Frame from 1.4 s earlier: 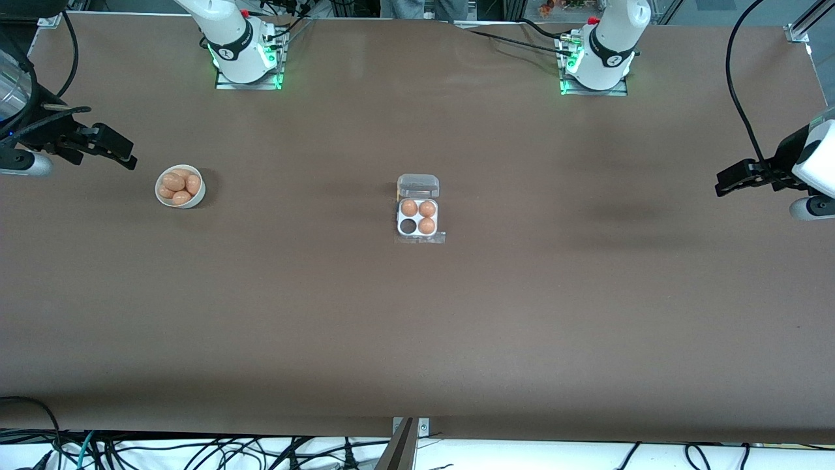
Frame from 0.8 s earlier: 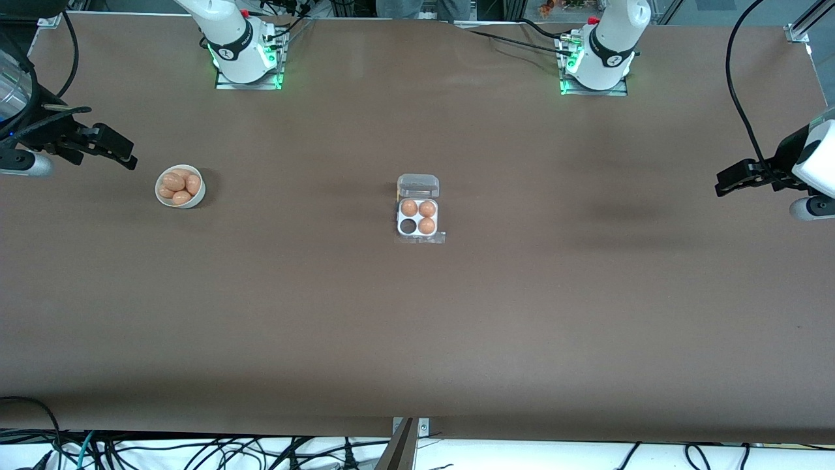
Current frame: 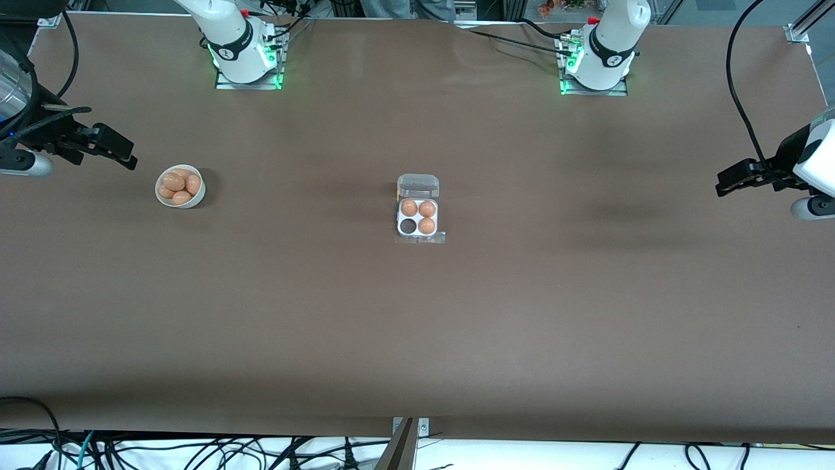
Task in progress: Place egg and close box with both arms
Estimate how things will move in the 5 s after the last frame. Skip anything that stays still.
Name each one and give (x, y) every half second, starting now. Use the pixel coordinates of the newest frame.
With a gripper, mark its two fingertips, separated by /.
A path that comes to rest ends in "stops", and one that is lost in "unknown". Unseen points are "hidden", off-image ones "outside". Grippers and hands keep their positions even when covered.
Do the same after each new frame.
robot's left gripper: (720, 191)/(773, 185) (727, 192)/(781, 186) (727, 192)/(781, 186) (727, 192)/(781, 186) (732, 192)/(786, 185) (736, 194)/(790, 187) (734, 196)/(788, 188) stops
robot's right gripper: (83, 160)/(132, 164) (83, 160)/(132, 164) (83, 160)/(132, 164) (83, 160)/(132, 164) (88, 170)/(133, 171) (108, 176)/(147, 178) (137, 180)/(172, 182) (148, 183)/(181, 185) (153, 181)/(185, 183) (159, 181)/(187, 183) (166, 181)/(185, 182)

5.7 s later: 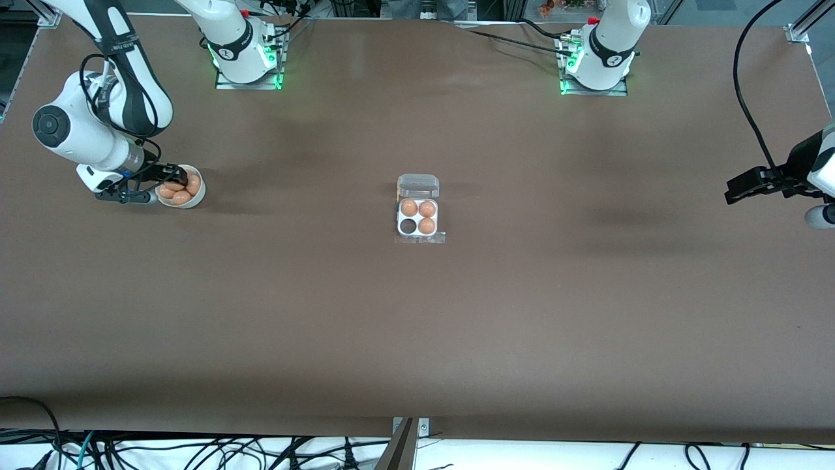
brown egg: (174, 181) (170, 181) hidden hidden hidden hidden hidden hidden hidden (407, 225) (407, 225)
robot's left gripper: (729, 199)/(782, 192) (729, 199)/(782, 192) (728, 199)/(781, 192) (727, 199)/(780, 193) (727, 199)/(780, 193) (727, 199)/(779, 193) (727, 199)/(779, 193) (726, 199)/(779, 193) (708, 196)/(761, 192) (645, 182)/(696, 183) (555, 165)/(601, 170)
robot's right gripper: (168, 181)/(184, 182) (161, 179)/(178, 181) (191, 184)/(209, 187) (276, 190)/(295, 196) (363, 200)/(381, 206) (397, 214)/(414, 219) (399, 214)/(416, 219) (398, 213)/(417, 219) (391, 217)/(424, 226) (368, 238)/(401, 250) (311, 251)/(347, 263)

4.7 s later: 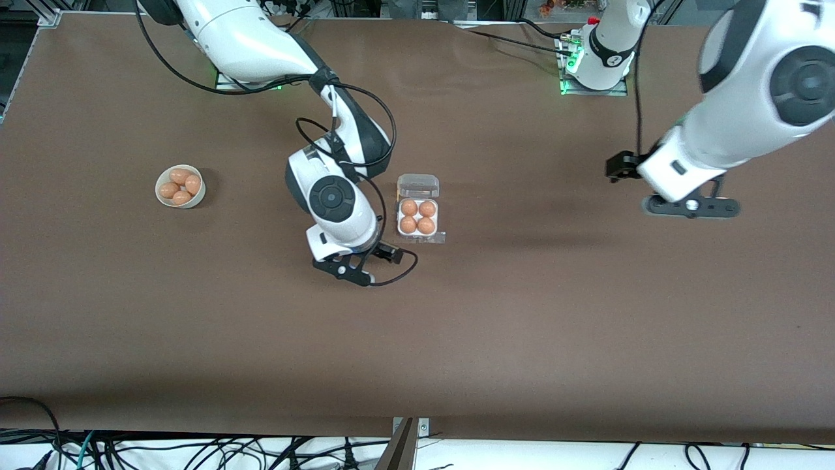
robot's left gripper: (615, 178)/(666, 180) (537, 160)/(579, 163) (478, 143)/(504, 140) (456, 134)/(459, 134) (434, 139)/(435, 139) (420, 151)/(422, 150) (418, 175)/(418, 174) (424, 191)/(425, 191) (473, 242)/(497, 233) (570, 277)/(614, 267) (637, 286)/(687, 279)
robot's right gripper: (354, 243)/(388, 256) (281, 254)/(319, 264) (144, 221)/(187, 230) (76, 155)/(122, 161) (64, 166)/(114, 170) (76, 170)/(127, 172) (77, 175)/(128, 177) stops

